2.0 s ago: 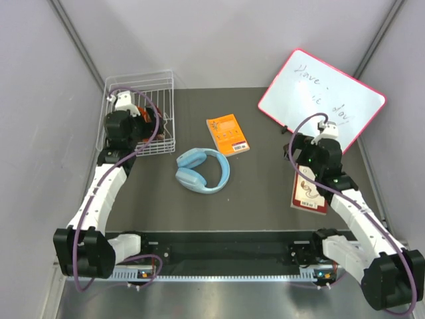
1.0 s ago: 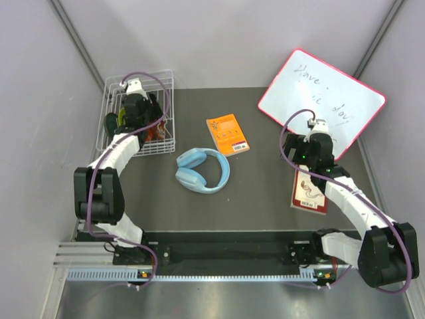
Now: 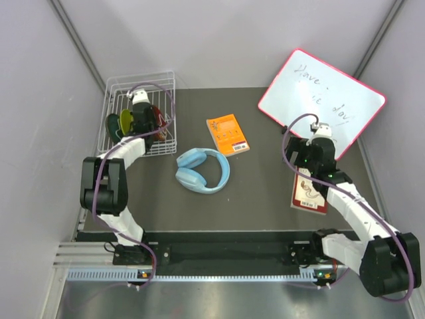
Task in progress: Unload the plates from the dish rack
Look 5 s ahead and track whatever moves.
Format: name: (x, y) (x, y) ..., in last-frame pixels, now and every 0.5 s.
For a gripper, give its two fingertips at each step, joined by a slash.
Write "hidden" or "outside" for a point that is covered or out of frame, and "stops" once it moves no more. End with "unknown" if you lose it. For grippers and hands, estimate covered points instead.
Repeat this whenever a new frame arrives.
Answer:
red floral plate: (158, 123) (159, 118) (174, 118) (216, 143) (238, 150) (258, 155) (268, 176) (262, 176) stops
robot's left gripper: (148, 120)/(149, 119) (144, 112)/(145, 112) (156, 106)/(157, 106) (204, 142)/(205, 142) (219, 145)/(220, 145) (202, 141)/(216, 141) (161, 131)/(182, 128) (146, 134)/(166, 127) (140, 135)/(160, 128) (132, 129)/(150, 121) (137, 126)/(138, 126)
robot's right gripper: (284, 151)/(306, 154) (285, 153)/(307, 157) (273, 151)/(292, 153) (240, 152)/(254, 152) (237, 155)/(239, 155) (274, 158)/(275, 158) (278, 180)/(278, 180) (269, 180)/(276, 183) (279, 171)/(292, 175) (282, 170)/(296, 173) (280, 173)/(293, 177)

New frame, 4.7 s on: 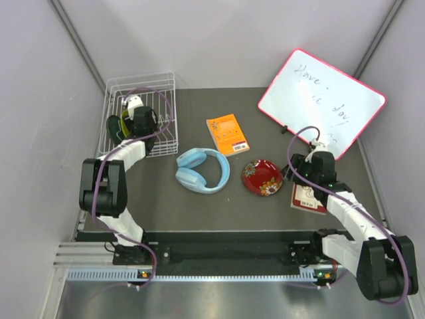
orange plate: hidden hidden hidden (184, 128) (216, 151) (244, 160) (263, 166) (268, 175) (265, 177) stops
robot's left gripper: (135, 128)/(146, 124) (138, 126)/(138, 126) (131, 116)/(132, 116) (179, 132)/(180, 132) (214, 160)/(215, 160) (216, 162)/(225, 161) (178, 145)/(200, 143) (137, 146)/(160, 137) (126, 144)/(147, 134) (116, 140)/(135, 128) (115, 133)/(131, 123)
robot's right gripper: (281, 171)/(294, 175) (280, 173)/(293, 176) (280, 173)/(294, 177) (256, 170)/(268, 170) (240, 162)/(250, 161) (244, 163)/(244, 163) (285, 171)/(285, 171) (276, 177)/(277, 178) (277, 175)/(290, 178) (282, 172)/(295, 174) (279, 173)/(292, 175)

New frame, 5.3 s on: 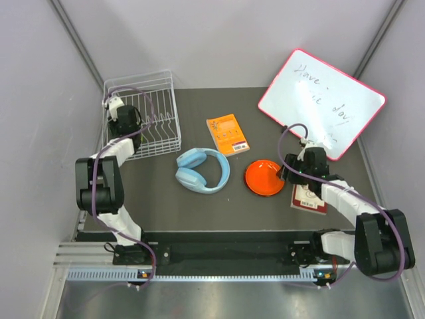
lime green plate: (132, 128) (135, 125) hidden (184, 125) (227, 157) (228, 156) (233, 162) (236, 163) (257, 162) (269, 172) (266, 176)
robot's left gripper: (122, 129)/(128, 125) (125, 124)/(126, 123) (114, 108)/(115, 108) (181, 133)/(182, 133) (218, 155)/(218, 155) (216, 153)/(217, 153) (222, 161)/(223, 160) (225, 161)/(226, 161) (212, 162)/(228, 159) (174, 144)/(197, 142) (149, 139)/(174, 132)
robot's right gripper: (277, 174)/(289, 176) (276, 173)/(288, 175) (277, 171)/(292, 173) (266, 167)/(279, 168) (243, 171)/(254, 172) (251, 164)/(262, 165) (247, 166)/(258, 166) (243, 168)/(246, 168) (266, 164)/(266, 164) (280, 178)/(280, 178) (272, 178)/(279, 180)

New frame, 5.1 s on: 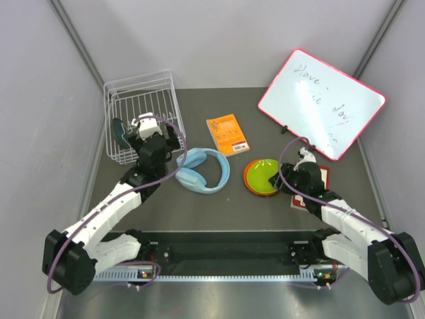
dark teal plate: (122, 134) hidden hidden hidden hidden hidden hidden hidden (152, 122) (215, 154) (237, 167)
robot's left gripper: (145, 139)/(169, 132) (115, 140)/(136, 128) (109, 145)/(127, 132) (109, 140)/(125, 129) (113, 137)/(118, 133) (114, 135)/(115, 134) (116, 136)/(118, 136) (110, 130)/(112, 129) (140, 120)/(142, 119) (206, 161)/(207, 161) (226, 168)/(227, 168)
robot's right gripper: (270, 179)/(281, 182) (276, 171)/(294, 175) (275, 172)/(293, 175) (271, 173)/(289, 176) (270, 175)/(286, 178) (270, 175)/(286, 178) (270, 175)/(286, 178) (271, 173)/(287, 176) (274, 171)/(290, 174) (262, 169)/(275, 170) (248, 178)/(260, 178)

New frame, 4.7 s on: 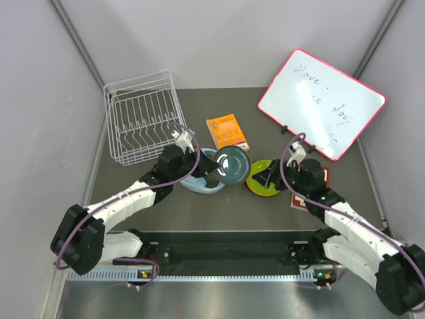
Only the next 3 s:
dark teal plate: (232, 165) (241, 168) (246, 169) (259, 173) (265, 173) (266, 176) (266, 177)
robot's left gripper: (219, 165)/(220, 165) (229, 168)/(230, 168) (227, 170)/(232, 169) (201, 161)/(220, 162) (180, 158)/(202, 158) (172, 158)/(195, 157) (170, 159)/(193, 158)
robot's right gripper: (253, 176)/(265, 176) (247, 174)/(257, 174) (250, 172)/(251, 172) (273, 178)/(274, 178) (274, 176)/(275, 177) (271, 181)/(282, 183) (280, 173)/(295, 176)

